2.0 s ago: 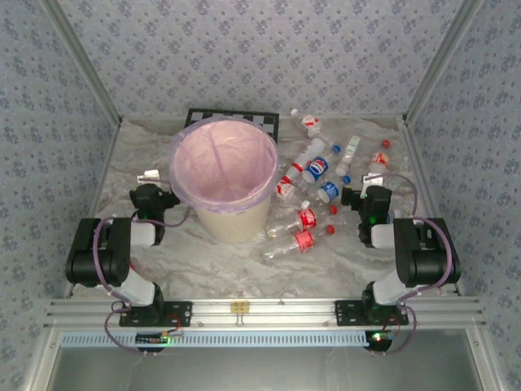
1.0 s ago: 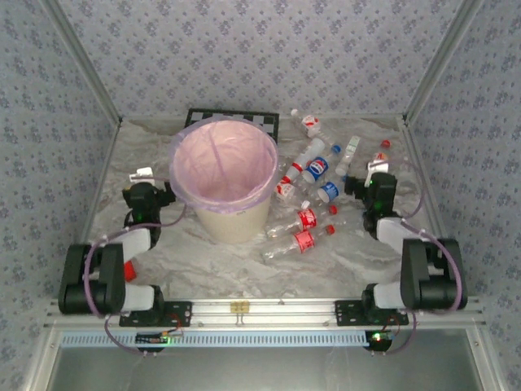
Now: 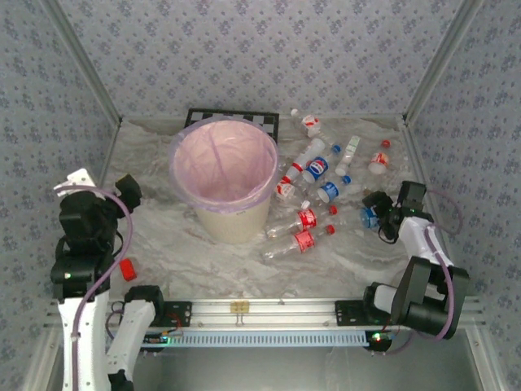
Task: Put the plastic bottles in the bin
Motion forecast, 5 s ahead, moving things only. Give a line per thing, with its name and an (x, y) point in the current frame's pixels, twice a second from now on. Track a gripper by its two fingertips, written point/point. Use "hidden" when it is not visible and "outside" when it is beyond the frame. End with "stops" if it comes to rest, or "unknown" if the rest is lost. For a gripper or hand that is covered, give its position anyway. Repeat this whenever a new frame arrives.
blue-label bottle with white cap: (367, 218) (364, 214) (365, 209) (340, 172) (318, 142) (304, 141) (300, 136) (245, 123) (231, 151) (231, 181) (232, 192)
robot's left gripper: (93, 195)/(125, 178) (120, 168)/(147, 161) (169, 154)/(193, 155) (237, 126)/(260, 136) (285, 138)/(304, 148) (296, 142)/(311, 151) (298, 140)/(309, 146) (240, 123)/(253, 128) (221, 158)/(233, 165) (224, 188)/(234, 194) (229, 199)/(239, 205)
robot's right gripper: (369, 203)/(382, 224) (370, 203)/(380, 220) (373, 199)/(383, 212) (368, 150)/(377, 158) (323, 130)/(332, 131) (310, 130)/(319, 129) (308, 128)/(321, 127) (324, 143)/(351, 143) (343, 191)/(372, 199) (342, 195)/(368, 206) (330, 220)/(347, 235)

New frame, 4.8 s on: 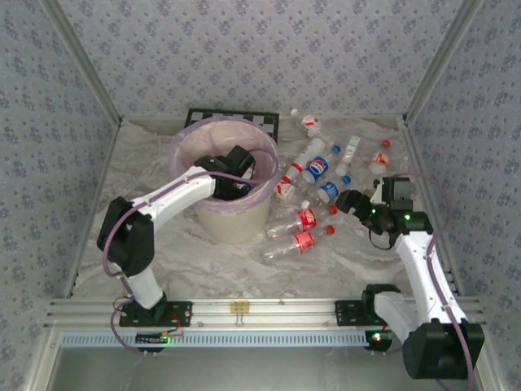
red-label cola bottle: (296, 244) (296, 244) (295, 244) (303, 242) (322, 218) (315, 179) (300, 161) (292, 154) (275, 149) (227, 150) (226, 176)
robot's left gripper: (227, 197)/(237, 203) (223, 193)/(246, 207) (210, 166)/(238, 183) (202, 150)/(234, 168) (232, 149)/(259, 168) (272, 149)/(293, 168) (288, 151)/(306, 167) (291, 153)/(302, 162) (271, 135)/(282, 143) (223, 146)/(235, 153) (219, 180)/(228, 188)
robot's right gripper: (340, 202)/(362, 217) (318, 230)/(333, 245) (309, 229)/(324, 243) (314, 225)/(325, 235) (337, 196)/(348, 205) (329, 148)/(340, 150) (308, 131)/(318, 129) (305, 127)/(317, 125) (327, 127)/(352, 127) (331, 158)/(356, 165) (339, 169)/(362, 180)

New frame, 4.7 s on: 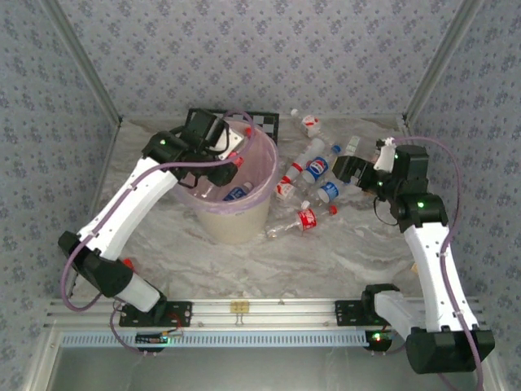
red-label cola bottle: (223, 167) (229, 182) (235, 178) (241, 176) (243, 180) stops
red-label cola bottle: (300, 222) (300, 222) (303, 229) (306, 236) (309, 244) (308, 239) (311, 230) (323, 212) (323, 183) (297, 169) (285, 162)
robot's left gripper: (219, 165)/(229, 173) (224, 186)/(232, 193) (232, 186)/(240, 191) (220, 183)/(244, 199) (213, 151)/(241, 169) (202, 153)/(233, 174) (205, 151)/(237, 169) (213, 151)/(244, 168) (246, 148)/(271, 161) (269, 152)/(286, 162) (277, 160)/(288, 166)
robot's right gripper: (337, 163)/(360, 173) (339, 175)/(362, 187) (339, 185)/(361, 198) (326, 213)/(342, 227) (321, 221)/(337, 239) (315, 222)/(327, 235) (320, 212)/(331, 221) (335, 193)/(346, 201) (331, 158)/(341, 160) (301, 144)/(309, 142) (288, 135)/(295, 133)

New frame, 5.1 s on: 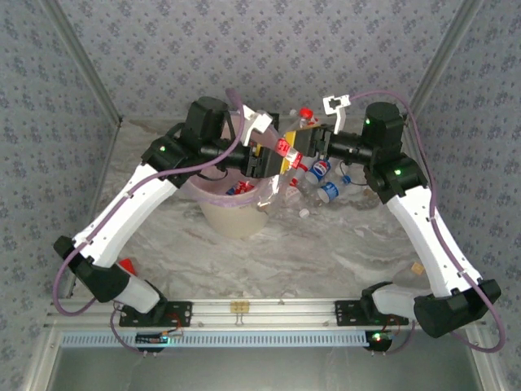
red-label cola bottle: (283, 160) (279, 157) (254, 135) (232, 153) (229, 171) stops
robot's left gripper: (277, 160)/(287, 165) (275, 158)/(283, 161) (244, 124)/(253, 127) (222, 144)/(231, 149) (223, 176)/(232, 181) (228, 176)/(235, 180) (221, 173)/(241, 184) (216, 153)/(244, 170) (203, 143)/(236, 158) (207, 150)/(239, 164) (209, 151)/(241, 165)
robot's right gripper: (288, 135)/(295, 133) (287, 134)/(303, 130) (323, 167)/(345, 168) (323, 187)/(346, 195) (328, 192)/(352, 202) (333, 191)/(355, 204) (352, 193)/(374, 211) (376, 186)/(393, 211) (386, 152)/(405, 168) (371, 151)/(393, 165) (374, 155)/(392, 167)

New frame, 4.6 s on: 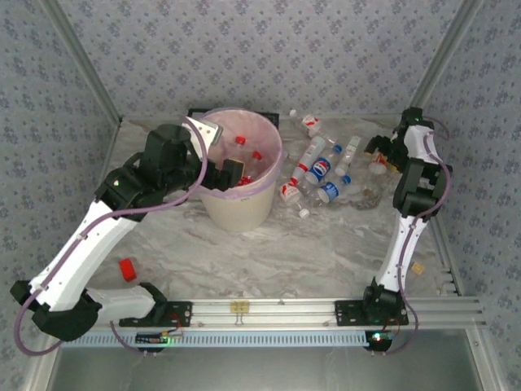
orange-label bottle with red cap: (376, 172) (378, 172) (380, 172) (351, 160) (322, 148) (306, 142) (299, 139) (293, 136) (270, 133) (238, 129) (237, 154)
robot's left gripper: (207, 150)/(239, 164) (210, 151)/(241, 165) (213, 152)/(243, 166) (226, 146)/(255, 160) (262, 142)/(283, 156) (282, 146)/(298, 157) (287, 146)/(302, 155) (288, 143)/(298, 149) (262, 118)/(273, 124) (224, 125)/(236, 131) (225, 165)/(236, 172)
robot's right gripper: (370, 155)/(391, 168) (376, 155)/(392, 165) (381, 159)/(389, 165) (372, 141)/(377, 149) (329, 122)/(333, 126) (299, 122)/(303, 124) (291, 121)/(295, 123) (290, 118)/(300, 123) (333, 124)/(351, 131) (334, 154)/(356, 164) (340, 163)/(363, 174)

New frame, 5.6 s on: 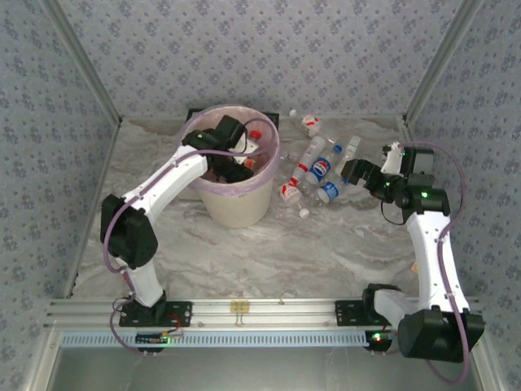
blue-label bottle with blue cap: (326, 193) (326, 193) (326, 193) (326, 193) (326, 192) (330, 187) (332, 164) (313, 154) (303, 150) (299, 146) (246, 118)
robot's left gripper: (233, 174)/(245, 182) (226, 166)/(250, 182) (211, 143)/(239, 160) (203, 146)/(234, 160) (208, 151)/(238, 164) (213, 152)/(242, 164) (242, 139)/(266, 147) (279, 146)/(298, 154) (294, 151)/(306, 157) (293, 147)/(301, 151) (241, 119)/(251, 122)
robot's right gripper: (345, 170)/(367, 183) (353, 181)/(373, 200) (329, 187)/(350, 201) (338, 182)/(354, 198) (331, 179)/(344, 195) (341, 177)/(350, 187) (344, 151)/(351, 157) (319, 139)/(324, 139) (305, 136)/(310, 136) (303, 134)/(314, 134) (331, 143)/(350, 147)

